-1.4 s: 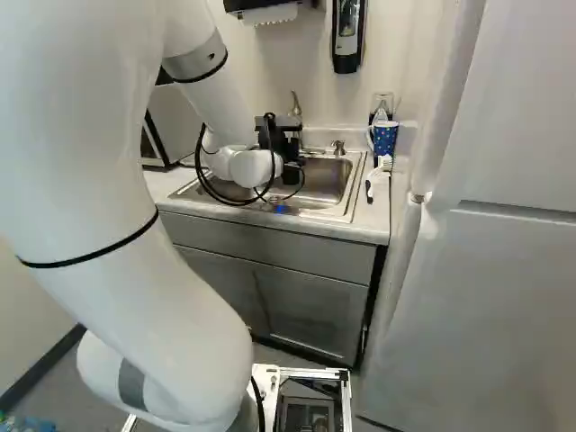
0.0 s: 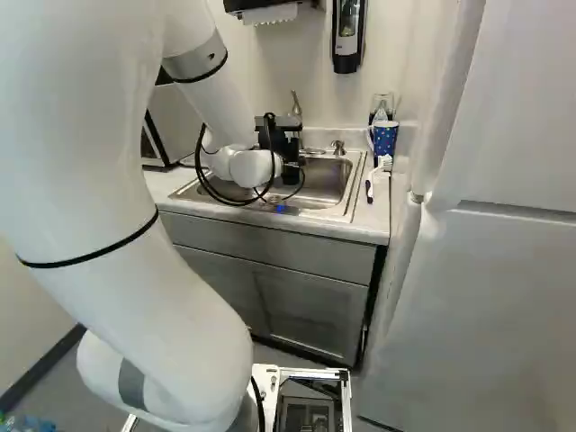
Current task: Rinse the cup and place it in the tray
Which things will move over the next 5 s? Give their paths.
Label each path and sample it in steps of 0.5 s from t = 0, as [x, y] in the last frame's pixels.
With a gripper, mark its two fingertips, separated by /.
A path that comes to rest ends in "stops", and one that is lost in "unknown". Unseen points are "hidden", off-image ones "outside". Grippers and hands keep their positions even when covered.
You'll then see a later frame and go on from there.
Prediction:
dark blue plastic cup: [289, 163] [283, 161] [278, 160] [271, 158] [256, 153] [242, 147] [231, 142] [226, 138] [221, 135] [217, 133] [216, 132]
black robot gripper: [275, 154]/[301, 156] [270, 153]/[296, 154] [264, 151]/[290, 153] [257, 150]/[283, 151] [243, 146]/[269, 147] [229, 140]/[255, 141] [218, 134]/[245, 135] [213, 131]/[240, 133] [207, 128]/[235, 130] [204, 124]/[232, 131] [207, 119]/[230, 134]

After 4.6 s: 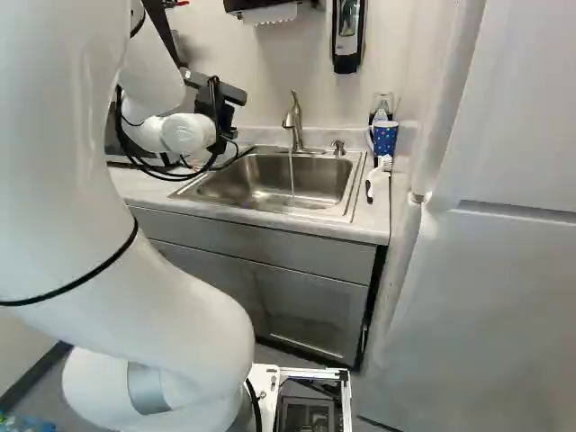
black robot gripper: [204, 122]/[231, 131] [207, 119]/[230, 135] [211, 116]/[227, 138] [216, 114]/[225, 140] [219, 115]/[223, 142] [223, 116]/[220, 144] [225, 117]/[217, 144] [227, 118]/[216, 145] [227, 118]/[216, 145] [225, 117]/[217, 144] [223, 116]/[220, 143]

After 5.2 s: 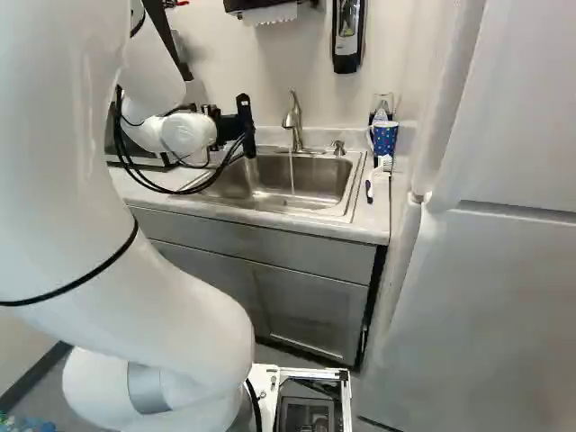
black robot gripper: [221, 115]/[221, 143] [217, 114]/[224, 141] [213, 115]/[227, 139] [208, 118]/[229, 136] [205, 121]/[231, 132] [204, 126]/[232, 129] [206, 127]/[233, 124] [204, 125]/[231, 123] [201, 123]/[228, 121] [200, 123]/[227, 122] [202, 128]/[229, 126]

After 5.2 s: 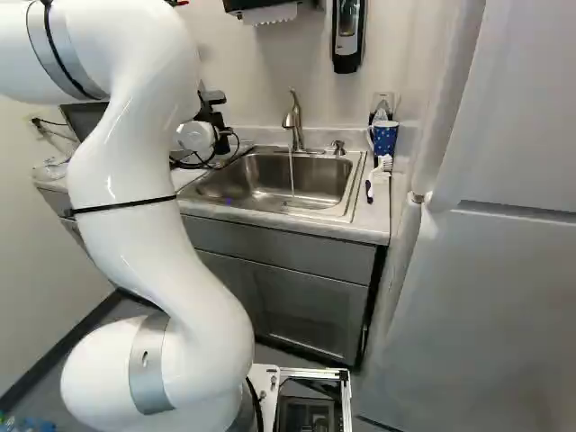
black robot gripper: [203, 131]/[229, 129] [203, 134]/[230, 133] [203, 136]/[231, 134] [202, 136]/[233, 135] [196, 135]/[238, 133] [195, 128]/[237, 126] [194, 119]/[237, 117] [196, 109]/[239, 107] [198, 99]/[241, 97] [206, 89]/[249, 88] [218, 79]/[261, 79]

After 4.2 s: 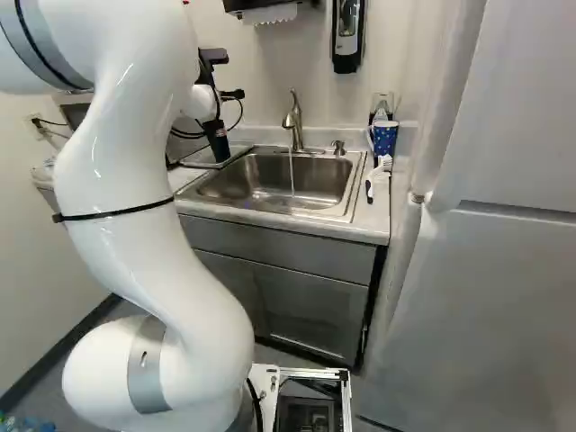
black robot gripper: [199, 95]/[242, 94] [211, 85]/[254, 84] [222, 75]/[266, 75] [234, 71]/[276, 71] [244, 74]/[286, 75] [252, 78]/[293, 79] [255, 83]/[295, 85] [255, 87]/[295, 89] [256, 86]/[297, 89] [262, 84]/[304, 87] [264, 88]/[306, 92]

